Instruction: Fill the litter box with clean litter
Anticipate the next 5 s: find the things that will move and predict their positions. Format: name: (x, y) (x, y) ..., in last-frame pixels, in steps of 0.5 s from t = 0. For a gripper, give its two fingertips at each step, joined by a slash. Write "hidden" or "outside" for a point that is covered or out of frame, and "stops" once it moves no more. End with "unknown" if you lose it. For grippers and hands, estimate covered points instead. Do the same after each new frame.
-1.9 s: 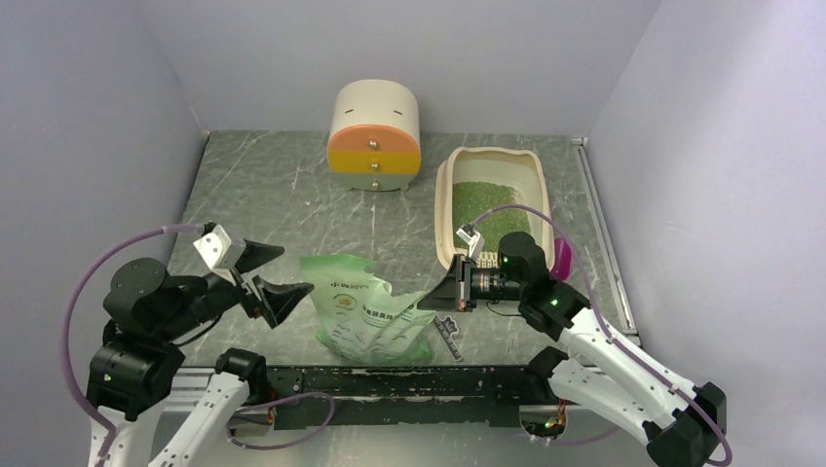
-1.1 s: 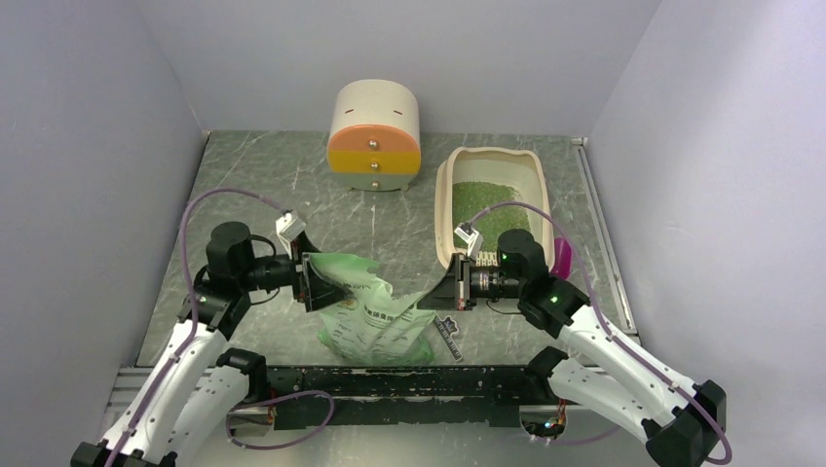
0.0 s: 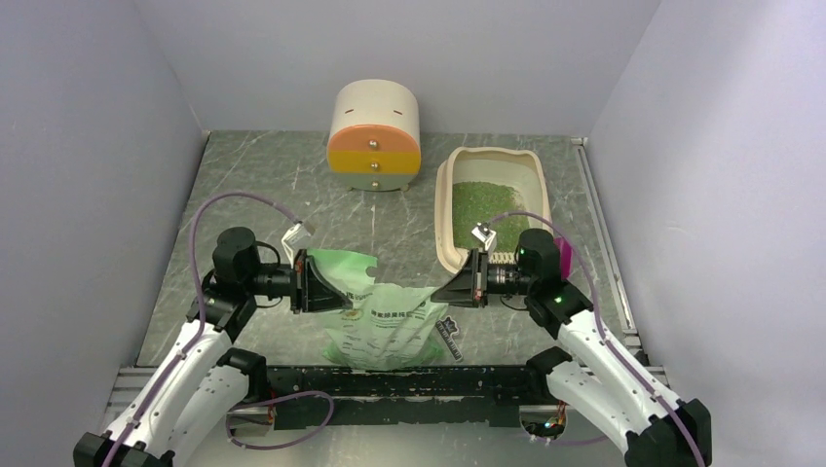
robot's left gripper: (351, 303)/(351, 303) (349, 312)/(349, 312) (348, 310)/(348, 310) (347, 311)/(347, 311) (345, 310)/(345, 311) (346, 297)/(345, 312) (362, 321)/(362, 321) (354, 319)/(354, 320) (353, 320)/(353, 321) (337, 283)/(342, 295) (326, 257)/(334, 293)
robot's right gripper: (432, 297)/(432, 297) (435, 287)/(438, 290) (425, 306)/(424, 274) (400, 322)/(400, 283) (402, 307)/(402, 307) (405, 320)/(405, 320) (402, 323)/(402, 323) (404, 317)/(404, 314) (380, 325)/(381, 324) (386, 334)/(386, 334) (382, 322)/(382, 322)

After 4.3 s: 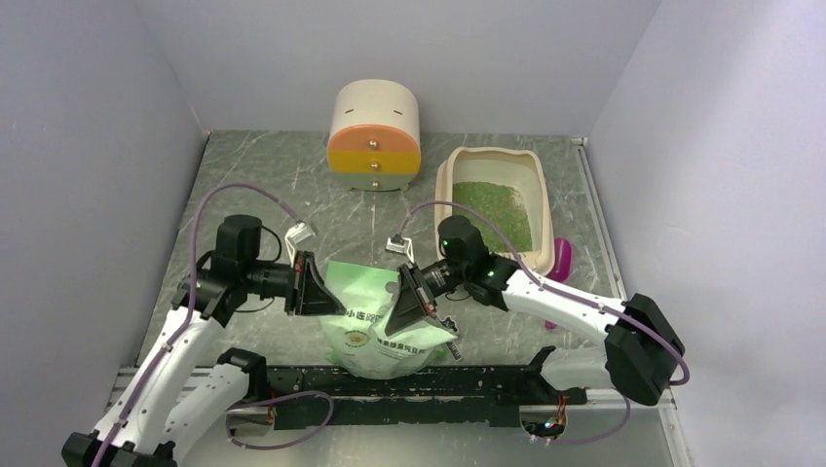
robot's left gripper: (345, 307)/(345, 308) (322, 259)/(331, 293) (344, 257)/(345, 296) (381, 288)/(377, 326) (361, 280)/(362, 323) (363, 309)/(362, 326) (361, 320)/(361, 321) (356, 318)/(356, 319) (356, 318)/(356, 319) (356, 317)/(356, 318) (351, 307)/(350, 320)
robot's right gripper: (386, 333)/(386, 333) (382, 328)/(382, 328) (382, 310)/(382, 310) (381, 308)/(381, 308) (381, 308)/(382, 308) (382, 317)/(382, 317) (392, 280)/(399, 271) (428, 310)/(428, 271) (405, 342)/(395, 306) (408, 322)/(407, 313) (417, 320)/(417, 320)

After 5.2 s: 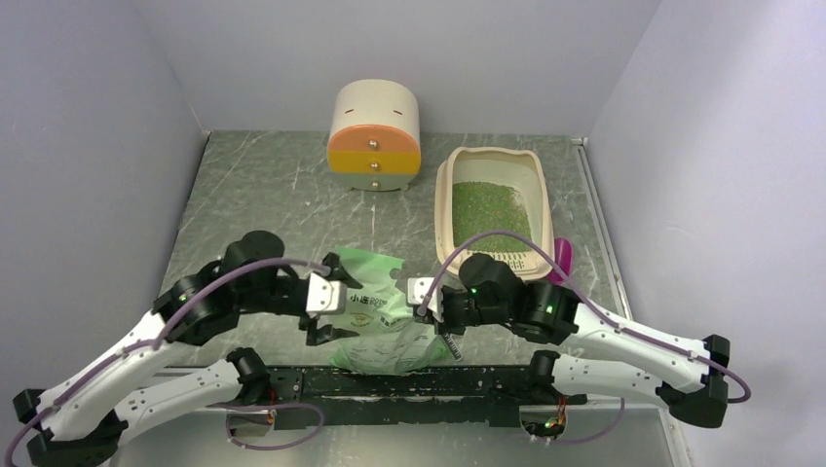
green litter bag: (379, 317) (383, 321) (386, 329) (385, 338) (385, 338) (384, 338) (384, 330) (384, 321) (383, 314) (381, 307) (379, 300)
black and white bag clip: (447, 337) (447, 337) (447, 337) (447, 337) (447, 337) (447, 337) (444, 337) (440, 334) (445, 319) (455, 292) (444, 262)
robot's left gripper: (363, 287)/(359, 331) (397, 295)/(389, 330) (375, 295)/(374, 330) (369, 320)/(369, 321) (368, 320)/(368, 321) (369, 319)/(369, 320) (375, 310)/(376, 311) (370, 295)/(370, 296) (370, 276)/(373, 283) (367, 252)/(379, 275) (354, 214)/(375, 242)
robot's right gripper: (415, 320)/(415, 319) (413, 319)/(413, 319) (414, 319)/(414, 319) (413, 319)/(415, 307) (453, 290)/(471, 289) (447, 318)/(468, 323) (439, 316)/(452, 318) (444, 323)/(450, 324) (449, 312)/(450, 312) (463, 285)/(463, 285) (459, 255)/(460, 255)

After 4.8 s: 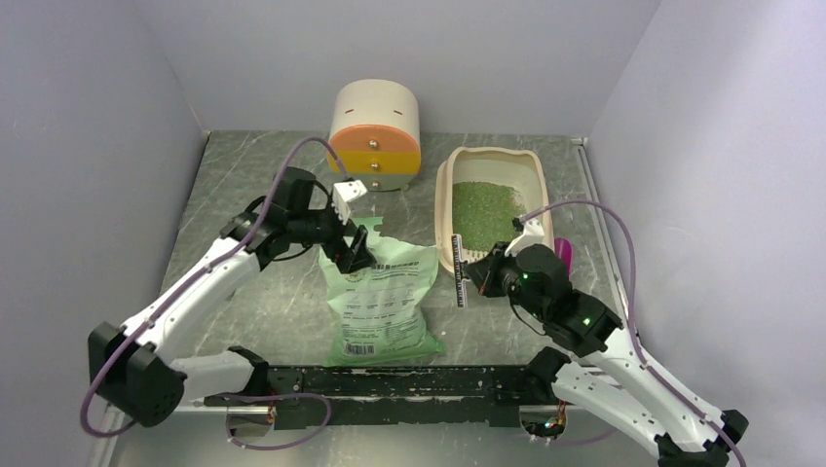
black and white bag clip: (460, 270) (420, 252) (412, 252) (404, 252) (396, 252) (397, 258) (399, 259) (400, 251) stops
robot's left gripper: (359, 233)/(376, 261) (366, 216)/(384, 237) (390, 219)/(404, 230) (400, 217)/(403, 217) (396, 216)/(398, 216) (402, 221)/(404, 221) (397, 219)/(407, 226) (373, 207)/(392, 205) (380, 209)/(391, 207) stops
robot's right gripper: (467, 266)/(468, 266) (430, 248)/(431, 247) (411, 247)/(411, 247) (394, 249)/(395, 248) (398, 235)/(425, 217) (391, 256)/(398, 242) (398, 254)/(399, 250) (394, 245)/(399, 241) (397, 239)/(404, 234) (388, 246)/(403, 236) (387, 242)/(408, 228)

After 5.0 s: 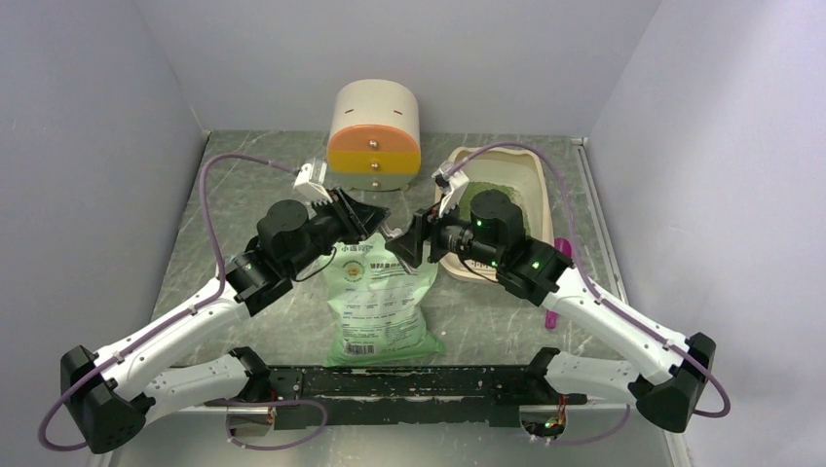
black and white bag clip: (396, 246) (395, 248) (390, 253) (406, 221) (422, 188) (419, 192) (413, 200) (403, 212) (389, 226) (377, 240) (371, 237)
robot's left gripper: (383, 209)/(389, 209) (381, 213)/(387, 212) (381, 214)/(387, 214) (345, 211)/(379, 220) (356, 226)/(373, 260) (358, 239)/(366, 272) (363, 268)/(365, 278) (357, 278)/(358, 279) stops
robot's right gripper: (387, 243)/(406, 230) (388, 245)/(404, 233) (395, 244)/(397, 243) (415, 217)/(416, 216) (432, 186)/(433, 186) (429, 190)/(430, 190) (422, 197)/(423, 196) (410, 211)/(410, 210) (392, 228)/(392, 227) (387, 237)/(387, 236) (386, 238)/(386, 237)

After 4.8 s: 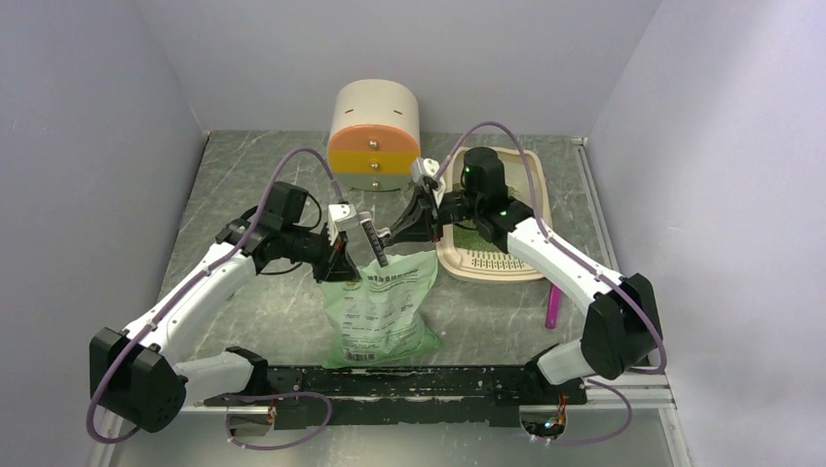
black and white bag clip: (374, 239) (367, 236) (360, 234) (372, 224) (384, 209) (399, 195) (407, 198) (414, 202) (402, 217) (382, 235) (369, 236)
robot's left gripper: (361, 277)/(361, 278) (362, 277)/(362, 278) (361, 277)/(361, 277) (360, 275)/(360, 275) (359, 246)/(366, 275) (355, 239)/(364, 269) (368, 247)/(372, 272) (359, 278)/(359, 279) stops
robot's right gripper: (386, 237)/(386, 236) (384, 234)/(384, 233) (371, 232)/(371, 231) (372, 238)/(372, 237) (396, 211)/(397, 210) (411, 198)/(412, 197) (426, 196)/(427, 195) (426, 203)/(427, 202) (422, 215)/(423, 214) (396, 232)/(396, 230) (375, 227)/(375, 225)

